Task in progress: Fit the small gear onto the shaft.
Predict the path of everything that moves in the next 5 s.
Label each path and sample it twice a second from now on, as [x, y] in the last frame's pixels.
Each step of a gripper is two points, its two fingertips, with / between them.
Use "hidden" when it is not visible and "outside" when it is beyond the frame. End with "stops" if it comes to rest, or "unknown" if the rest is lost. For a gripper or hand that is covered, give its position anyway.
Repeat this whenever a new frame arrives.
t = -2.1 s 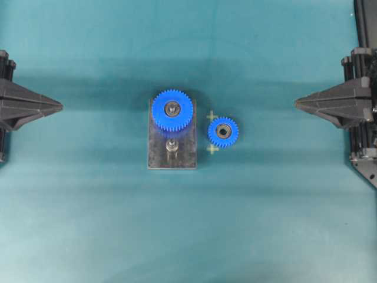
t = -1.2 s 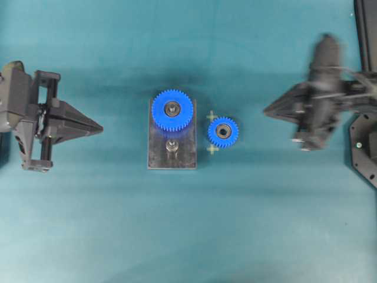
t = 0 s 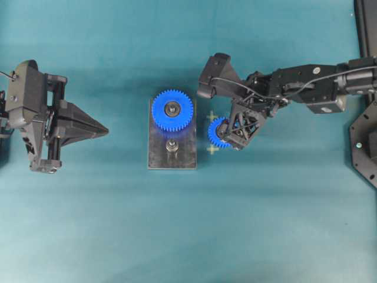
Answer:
small blue gear: [223, 131] [223, 131] [219, 137] [176, 143] [172, 143] [172, 140] [172, 138] [172, 143] stops
robot's left gripper: [115, 133]/[114, 134] [114, 133]/[114, 134] [113, 133]/[113, 135] [112, 133]/[112, 134] [107, 132]/[107, 133] stops
robot's right gripper: [222, 137]/[234, 112] [222, 134]/[232, 113] [220, 136]/[225, 124] [179, 140]/[184, 127] [171, 143]/[176, 130] [171, 138]/[175, 125] [172, 135]/[177, 122] [169, 147]/[178, 124] [164, 134]/[165, 131] [176, 134]/[176, 134] [186, 158]/[186, 158]

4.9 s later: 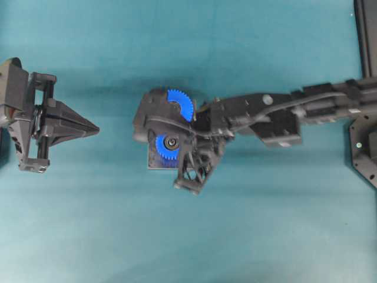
robot's right gripper: [188, 162]/[189, 162] [170, 129]/[170, 129] [191, 149]/[191, 149] [182, 141]/[182, 141] [181, 132]/[181, 132] [209, 172]/[209, 172] [210, 148]/[210, 147] [232, 134]/[232, 134] [236, 132]/[236, 132] stops

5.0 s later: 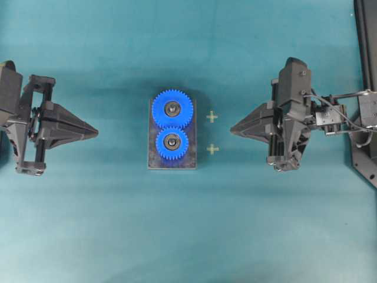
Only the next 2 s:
robot's left gripper: [103, 134]/[103, 136] [102, 133]/[102, 135] [102, 134]/[101, 135] [99, 136]/[99, 137] [91, 134]/[91, 135]

